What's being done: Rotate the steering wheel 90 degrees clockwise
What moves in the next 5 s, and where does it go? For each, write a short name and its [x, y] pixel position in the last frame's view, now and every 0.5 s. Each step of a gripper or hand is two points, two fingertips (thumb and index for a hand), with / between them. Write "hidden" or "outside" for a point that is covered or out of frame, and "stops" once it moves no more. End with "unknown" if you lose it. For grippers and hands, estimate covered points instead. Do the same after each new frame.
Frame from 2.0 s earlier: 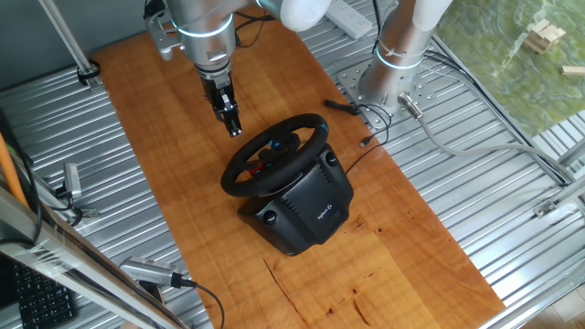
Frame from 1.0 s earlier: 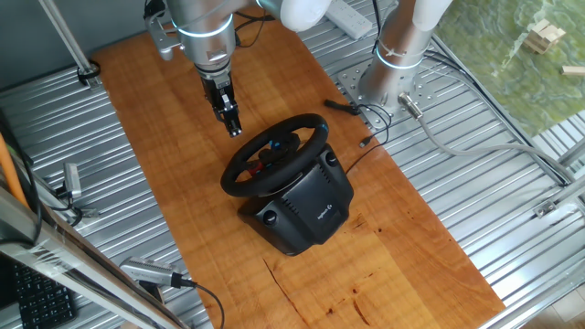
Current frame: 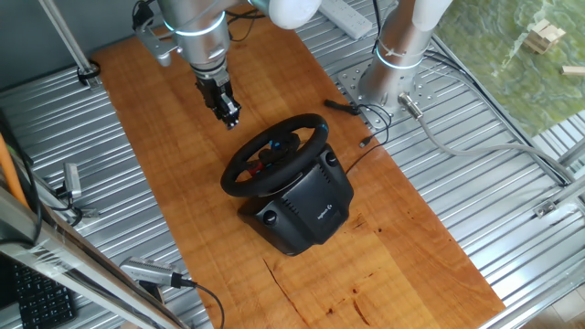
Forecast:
human hand: outside outside outside [333, 196]/[324, 155] [329, 219]/[300, 204] outside outside outside outside outside outside
gripper: [231, 128]/[220, 116] [226, 123]/[225, 122] stops

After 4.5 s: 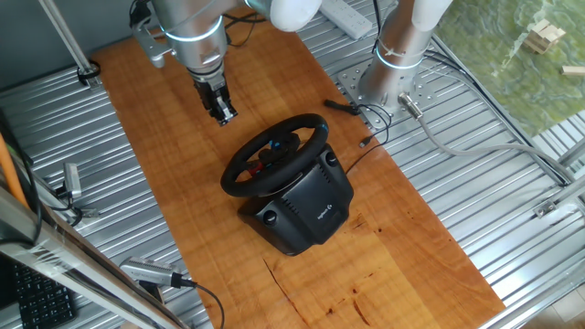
gripper: [222, 123]/[222, 123] [221, 121]/[221, 121] [220, 121]/[220, 121] [220, 122]/[220, 122] [232, 102]/[232, 102] [260, 92]/[260, 92] [279, 90]/[279, 90] stops

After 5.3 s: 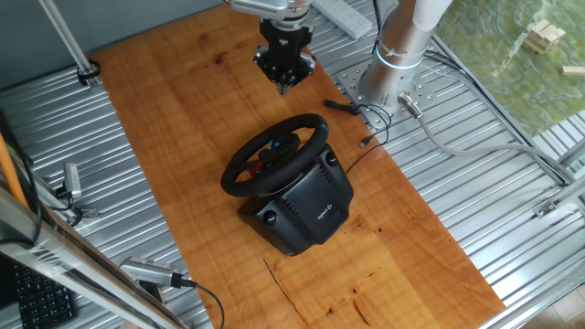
gripper: [283, 92]/[283, 92] [287, 89]/[287, 89] [299, 92]/[299, 92] [308, 107]/[308, 107] [319, 113]/[319, 113] [327, 111]/[327, 111] [329, 112]/[329, 112] [328, 116]/[328, 116] [333, 118]/[323, 116] [342, 124]/[313, 114] [339, 126]/[313, 117]

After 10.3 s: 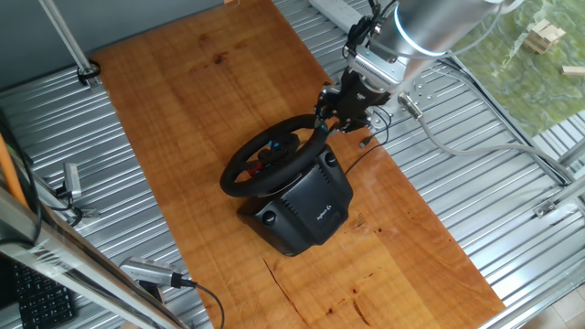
gripper: [329, 131]/[320, 125] [328, 132]/[320, 127] [333, 136]/[313, 124] [329, 137]/[314, 128] [329, 138]/[314, 129] [327, 138]/[316, 131] [326, 138]/[315, 131] [325, 139]/[314, 132] [323, 141]/[312, 134] [321, 142]/[309, 136] [318, 145]/[306, 138]

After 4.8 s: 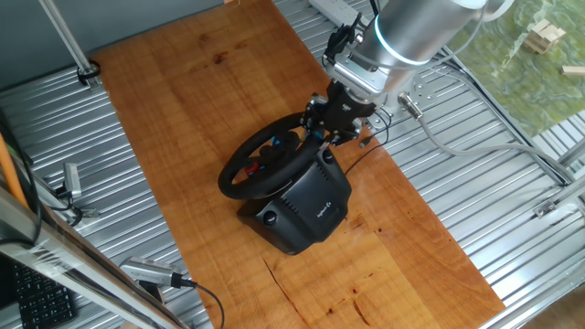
gripper: [320, 144]/[308, 137] [316, 146]/[305, 139] [312, 149]/[301, 142] [308, 153]/[296, 145] [303, 155]/[292, 147] [297, 162]/[286, 154] [293, 162]/[282, 154] [289, 163]/[278, 155] [283, 162]/[272, 154] [275, 161]/[273, 159] [273, 160]/[273, 160]

